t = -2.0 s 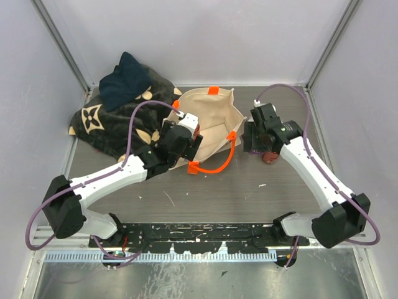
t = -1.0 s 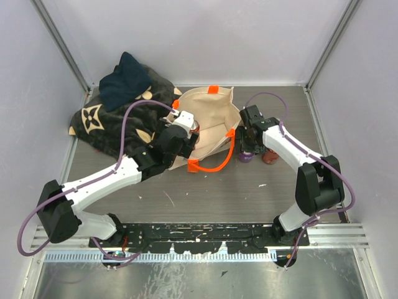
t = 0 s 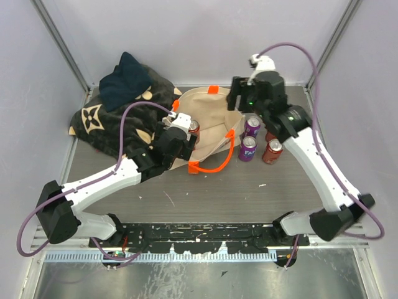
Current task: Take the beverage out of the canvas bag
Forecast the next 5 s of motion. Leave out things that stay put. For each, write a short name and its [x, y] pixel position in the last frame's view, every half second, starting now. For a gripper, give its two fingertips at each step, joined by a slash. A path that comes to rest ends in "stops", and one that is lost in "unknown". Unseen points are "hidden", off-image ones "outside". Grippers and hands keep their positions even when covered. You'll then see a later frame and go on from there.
red soda can: [193, 133] [193, 132] [193, 131] [193, 131] [194, 131] [199, 131] [208, 121] hidden hidden [259, 173] [257, 172]
robot's left gripper: [166, 137]/[187, 144] [169, 145]/[190, 151] [168, 147]/[189, 153] [167, 147]/[188, 153] [168, 147]/[189, 152] [168, 146]/[189, 152] [170, 143]/[190, 150] [171, 139]/[192, 146] [171, 137]/[191, 144] [166, 139]/[187, 146] [165, 143]/[186, 149]
robot's right gripper: [226, 99]/[245, 98] [196, 119]/[211, 115] [186, 128]/[205, 124] [182, 127]/[201, 123] [185, 130]/[199, 127] [189, 129]/[204, 125] [198, 119]/[214, 115] [213, 99]/[232, 96] [255, 134]/[276, 136] [253, 166]/[271, 169] [247, 165]/[263, 169]

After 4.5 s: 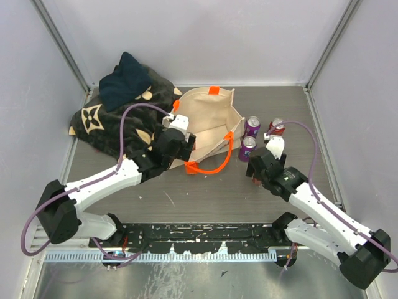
red soda can: [189, 143] [189, 143] [189, 143] [189, 143] [188, 143] [188, 143] [188, 143] [192, 138] [203, 128] [213, 117] hidden
robot's left gripper: [166, 139]/[187, 146] [165, 143]/[186, 149] [165, 143]/[186, 149] [163, 142]/[184, 149] [161, 143]/[183, 148] [156, 149]/[177, 153] [157, 152]/[178, 155] [157, 153]/[178, 155] [157, 152]/[179, 155] [159, 152]/[180, 155] [160, 149]/[181, 152]
robot's right gripper: [252, 168]/[270, 170] [247, 165]/[263, 169] [248, 158]/[270, 164] [225, 98]/[248, 100] [187, 133]/[207, 126] [181, 150]/[198, 141] [180, 146]/[198, 138] [181, 145]/[194, 138] [187, 144]/[200, 137] [202, 118]/[219, 111] [230, 136]/[249, 131]

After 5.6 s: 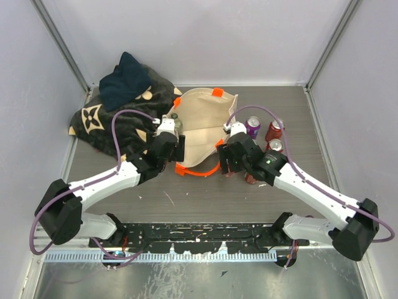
clear bottle with green cap: [177, 127] [176, 126] [176, 126] [176, 127] [176, 128] [176, 128] [176, 126] [175, 124] [189, 114] [210, 107] [233, 118]
canvas bag with orange handles: [201, 128] [201, 126] [201, 126] [200, 126] [200, 126] [200, 126] [198, 126] [197, 126] [197, 125] [198, 122] [203, 114]
robot's left gripper: [159, 146]/[180, 148] [157, 145]/[178, 146] [157, 146]/[178, 147] [155, 145]/[177, 146] [152, 146]/[174, 145] [150, 147]/[172, 145] [150, 147]/[172, 145] [152, 148]/[173, 146] [153, 147]/[174, 145] [159, 144]/[180, 141] [170, 131]/[189, 129]
robot's right gripper: [222, 164]/[238, 159] [222, 168]/[237, 164] [220, 166]/[241, 162] [217, 130]/[237, 126] [188, 126]/[201, 121] [169, 123]/[184, 115] [165, 123]/[179, 115] [168, 116]/[173, 113] [176, 113]/[181, 109] [209, 84]/[217, 81] [231, 99]/[240, 96]

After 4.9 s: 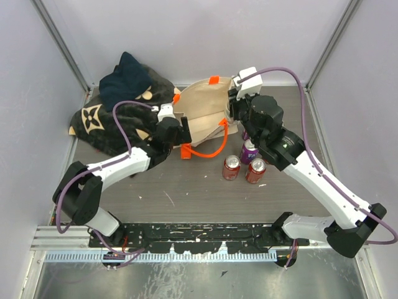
clear bottle with green cap: [233, 116] [234, 130] [235, 137] [231, 143] stops
robot's left gripper: [168, 133]/[188, 131] [170, 123]/[189, 119] [168, 118]/[187, 114] [165, 117]/[185, 113] [164, 116]/[183, 112] [160, 122]/[180, 119] [157, 122]/[177, 121] [144, 105]/[161, 98] [129, 114]/[145, 105] [88, 127]/[110, 115] [84, 140]/[105, 126]
robot's right gripper: [230, 95]/[238, 92] [231, 113]/[238, 111] [232, 118]/[239, 117] [227, 126]/[233, 125] [228, 131]/[234, 130] [225, 130]/[238, 128] [220, 125]/[241, 121] [245, 96]/[270, 98] [294, 100]/[320, 111] [323, 105]/[347, 122] [320, 107]/[342, 123]

